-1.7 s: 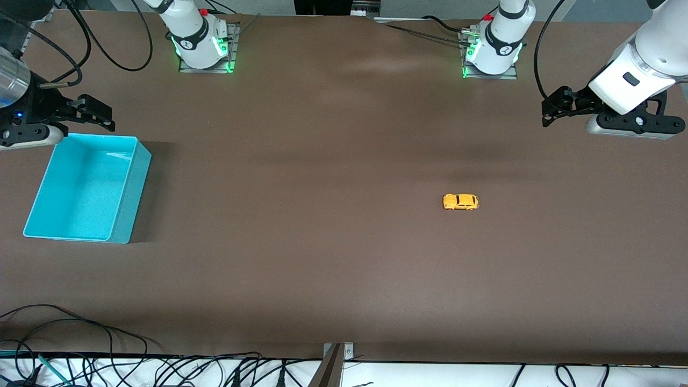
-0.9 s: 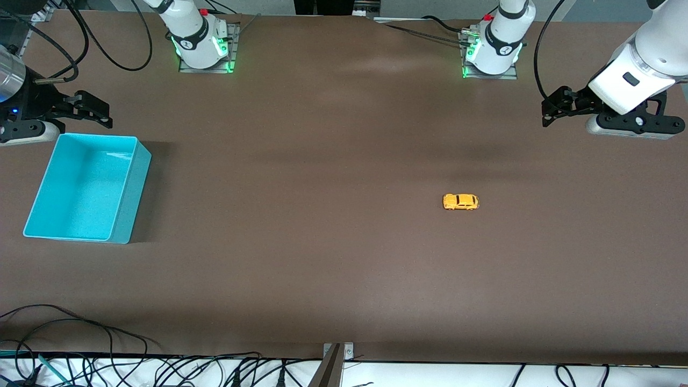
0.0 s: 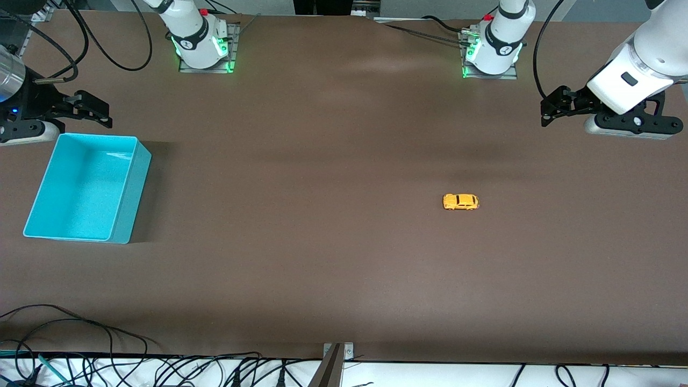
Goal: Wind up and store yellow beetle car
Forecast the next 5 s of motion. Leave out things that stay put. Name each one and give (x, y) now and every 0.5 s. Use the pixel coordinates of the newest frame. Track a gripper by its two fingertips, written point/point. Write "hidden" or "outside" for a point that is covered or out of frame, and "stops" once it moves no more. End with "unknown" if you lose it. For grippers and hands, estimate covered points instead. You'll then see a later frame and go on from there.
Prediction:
robot's left gripper: (545, 121)/(588, 126) (544, 122)/(587, 127) (543, 123)/(586, 128) (543, 123)/(586, 128) (543, 123)/(586, 128) (531, 125)/(571, 136) (522, 148)/(550, 175) (492, 173)/(506, 204) (465, 177)/(470, 205) (462, 182)/(466, 208) (459, 185)/(463, 211)

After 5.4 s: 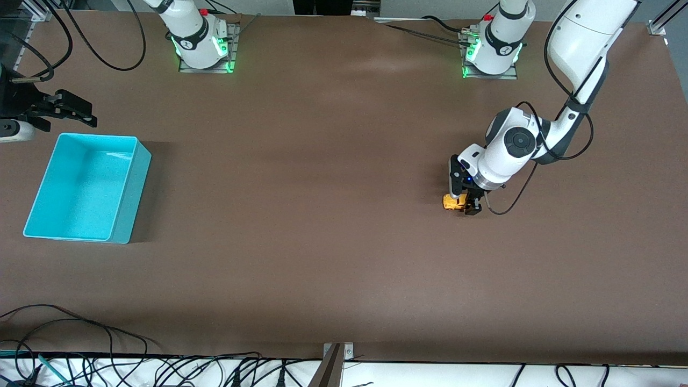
yellow beetle toy car: (460, 201) (464, 201) (465, 201) (466, 201) (477, 202) (496, 204) (517, 205) (528, 205) (532, 205) stops
robot's left gripper: (461, 190)/(462, 210) (464, 196)/(465, 208) (465, 196)/(466, 208) (465, 196)/(467, 208) (473, 197)/(474, 209) (500, 200)/(501, 212) (519, 201)/(521, 213) (530, 201)/(532, 213) stops

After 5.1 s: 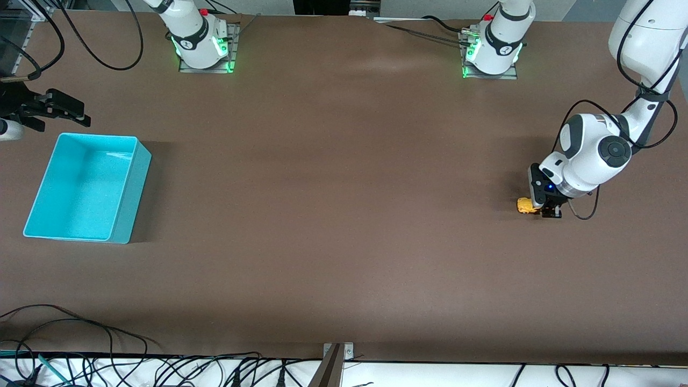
yellow beetle toy car: (534, 205) (534, 205) (531, 205) (397, 220) (258, 235) (145, 248) (148, 253) stops
robot's left gripper: (535, 201)/(537, 213) (535, 201)/(537, 214) (536, 186)/(537, 212) (538, 188)/(538, 216) (528, 187)/(526, 217) (526, 186)/(525, 216) (526, 186)/(526, 216) (522, 178)/(533, 209) (513, 163)/(540, 190) (502, 147)/(540, 165) (502, 146)/(542, 159)

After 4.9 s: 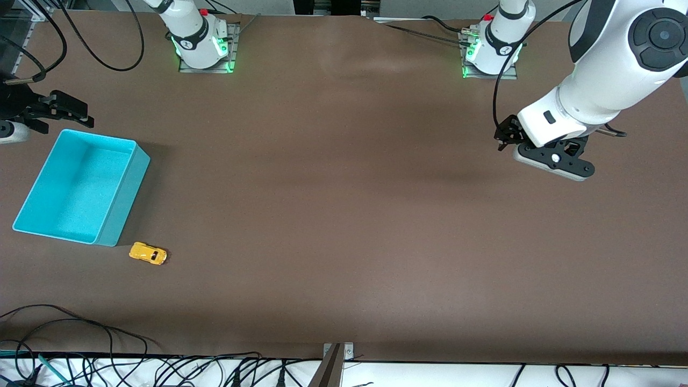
robot's left gripper: (502, 145)/(542, 159) (502, 146)/(543, 157) (504, 142)/(545, 153) (513, 144)/(554, 154) (520, 145)/(562, 154) (520, 142)/(561, 151) (518, 144)/(559, 153) stops
robot's right gripper: (48, 129)/(90, 123) (48, 129)/(90, 123) (50, 129)/(92, 123) (65, 133)/(105, 122) (81, 157)/(112, 133) (86, 208)/(108, 177) (109, 238)/(125, 208) (116, 258)/(129, 228) (127, 261)/(139, 232) (137, 266)/(148, 238) (143, 263)/(151, 244)

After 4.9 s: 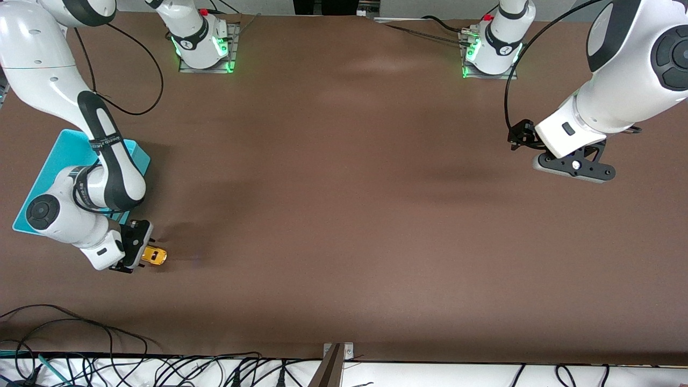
yellow beetle toy car: (148, 254) (136, 244) (124, 234) (104, 219) (75, 189) (82, 171) (84, 166) (95, 170) (100, 172) stops
robot's right gripper: (141, 265)/(151, 242) (144, 262)/(150, 249) (132, 256)/(137, 241) (98, 229)/(103, 213) (69, 198)/(72, 182) (77, 179)/(79, 165) (79, 172)/(80, 159) (96, 179)/(97, 167) (98, 177)/(98, 165) (95, 172)/(96, 160) (88, 177)/(89, 153)

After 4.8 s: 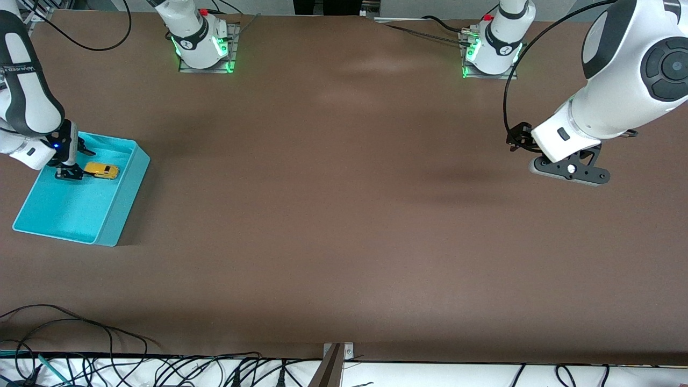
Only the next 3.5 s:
robot's right gripper: (92, 174)/(93, 156) (80, 184)/(82, 157) (72, 194)/(81, 165) (72, 194)/(95, 163) (75, 167)/(109, 144) (76, 141)/(117, 129) (70, 139)/(114, 131) (57, 132)/(104, 126)

